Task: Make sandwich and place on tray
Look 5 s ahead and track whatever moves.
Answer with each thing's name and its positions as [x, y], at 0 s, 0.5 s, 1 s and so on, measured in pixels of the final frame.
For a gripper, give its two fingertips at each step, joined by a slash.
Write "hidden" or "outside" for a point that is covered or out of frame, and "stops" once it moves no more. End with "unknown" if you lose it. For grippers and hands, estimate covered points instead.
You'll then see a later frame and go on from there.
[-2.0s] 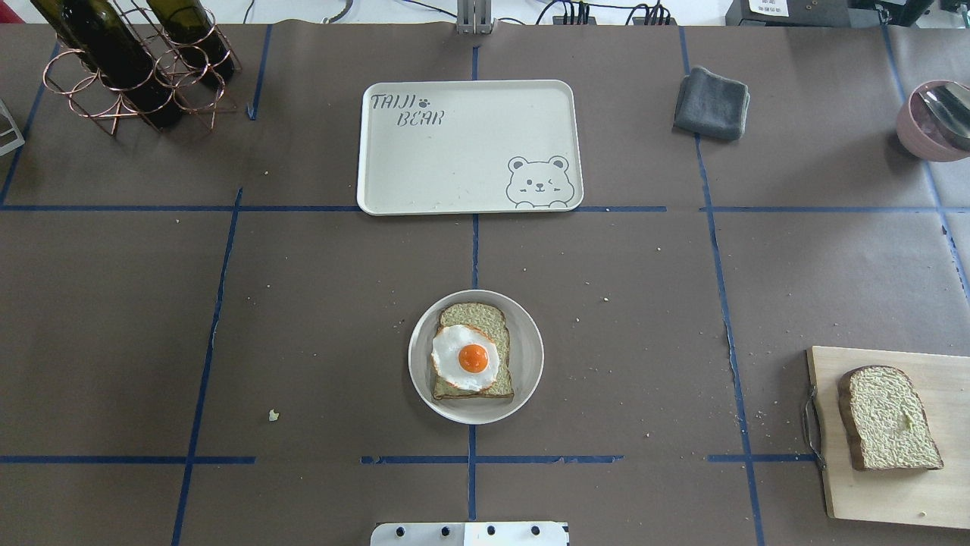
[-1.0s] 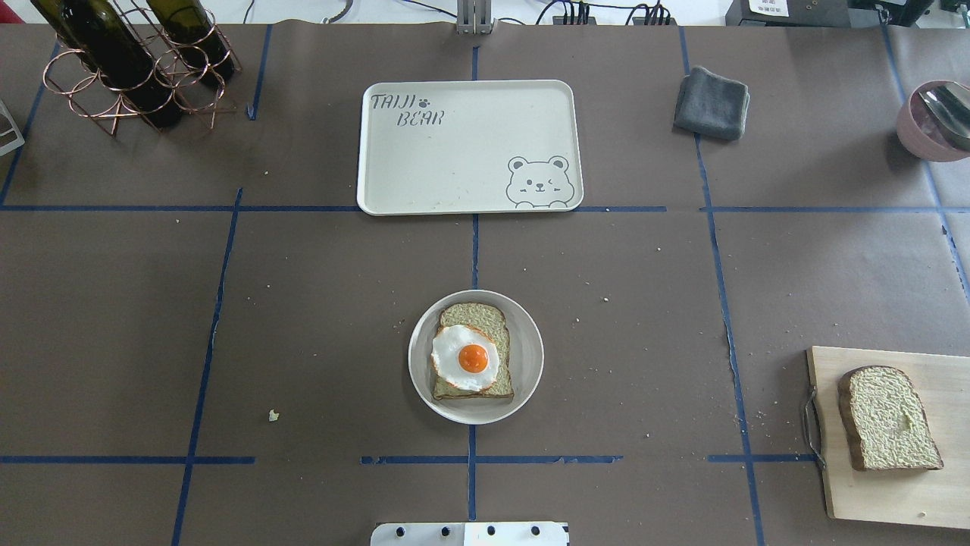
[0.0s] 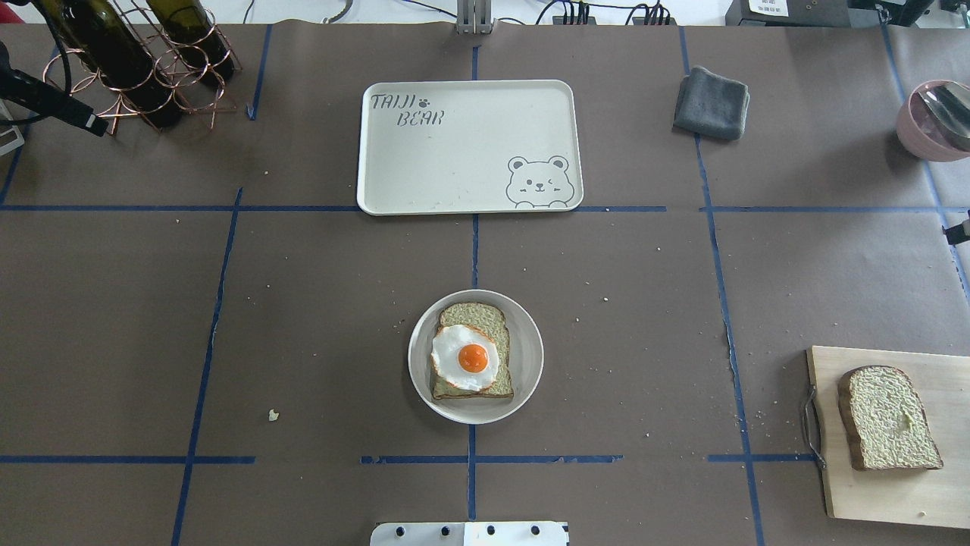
plain bread slice: [890, 417] [890, 417] [890, 417] [890, 417] [890, 417] [890, 417] [890, 417] [890, 417] [889, 415] [880, 405] [817, 374]
robot's left gripper: [54, 109]/[103, 130] [102, 126]/[151, 139] [121, 133]/[170, 143] stops
robot's right gripper: [948, 240]/outside [935, 322]/outside [914, 379]/[968, 385] [902, 403]/[949, 406] [904, 413]/[933, 414] [907, 417]/[936, 418] [906, 418]/[932, 419] [906, 420]/[931, 421] [912, 419]/[918, 419] [906, 409]/[912, 409] [885, 364]/[888, 364]

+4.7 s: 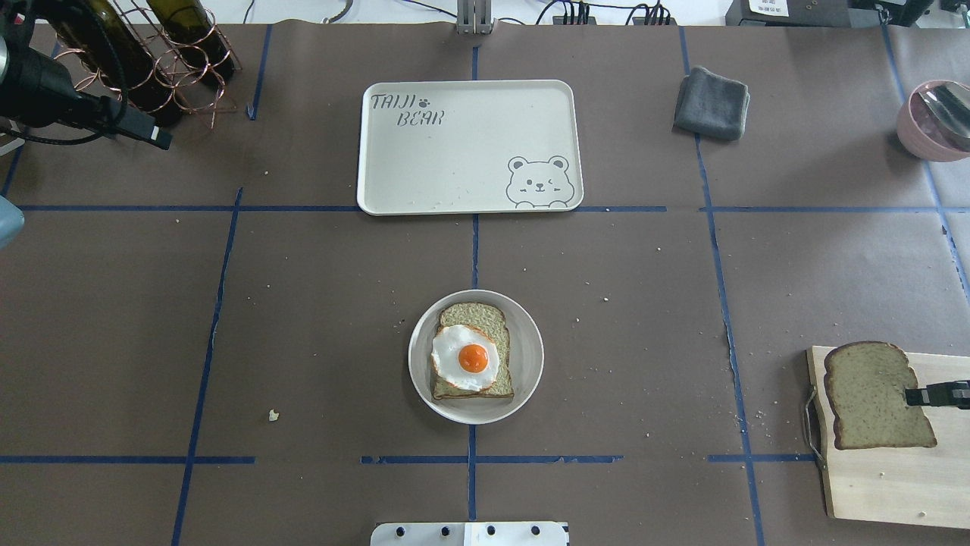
plain bread slice: [876, 396] [759, 353] [642, 309] [537, 275] [513, 299] [489, 324] [471, 343] stops
robot's left gripper: [120, 133]/[169, 143] [126, 133]/[175, 141] [158, 152]/[207, 154] [198, 181]/[246, 178] [201, 185]/[250, 182] [201, 186]/[250, 183] [214, 193]/[262, 190] [298, 251]/[348, 246] [354, 322]/[398, 317] [395, 356]/[426, 352] [404, 365]/[424, 363]
robot's right gripper: [905, 392]/[910, 392] [835, 323]/[838, 323] [689, 249]/[692, 250] [558, 282]/[562, 283] [513, 334]/[516, 335] [502, 342]/[506, 342] [493, 329]/[521, 334] [547, 254]/[602, 269] [638, 215]/[697, 217] [703, 202]/[762, 196] [711, 200]/[770, 194]

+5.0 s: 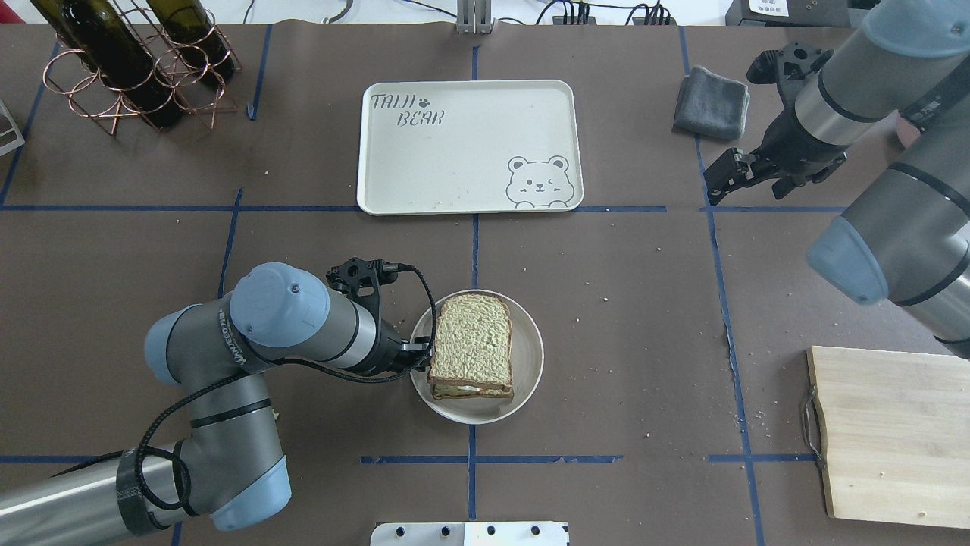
plain bread slice: [471, 343] [478, 347] [489, 345] [497, 317] [496, 230] [486, 144] [469, 108] [471, 111] stops
round white plate: [476, 356] [480, 361] [489, 359] [498, 332] [500, 249] [491, 165] [474, 126] stops
bread slice with egg topping: [473, 352] [478, 356] [487, 355] [496, 329] [497, 248] [489, 166] [474, 129] stops
fried egg: [465, 356] [471, 361] [480, 359] [488, 333] [490, 249] [484, 164] [470, 127] stops
robot's left gripper: [404, 366]/[425, 364] [414, 371]/[429, 370] [425, 367]/[428, 367] [433, 347]/[436, 347] [439, 280]/[441, 279] [438, 199]/[440, 197] [439, 169]/[440, 167] [442, 171]/[443, 169] [429, 182]/[443, 161] [373, 192]/[410, 153] [264, 178]/[317, 159]
robot's right gripper: [711, 200]/[770, 194] [714, 199]/[773, 194] [721, 198]/[781, 192] [764, 194]/[823, 186] [881, 199]/[938, 183] outside outside outside outside outside outside

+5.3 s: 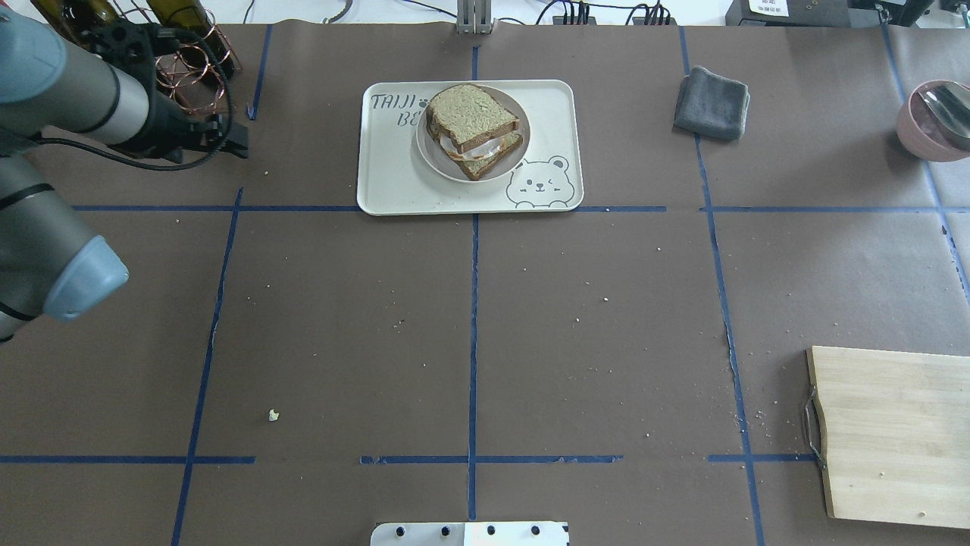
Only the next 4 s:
robot's left gripper: [165, 151]/[226, 151] outside/[63, 131] outside outside outside stops

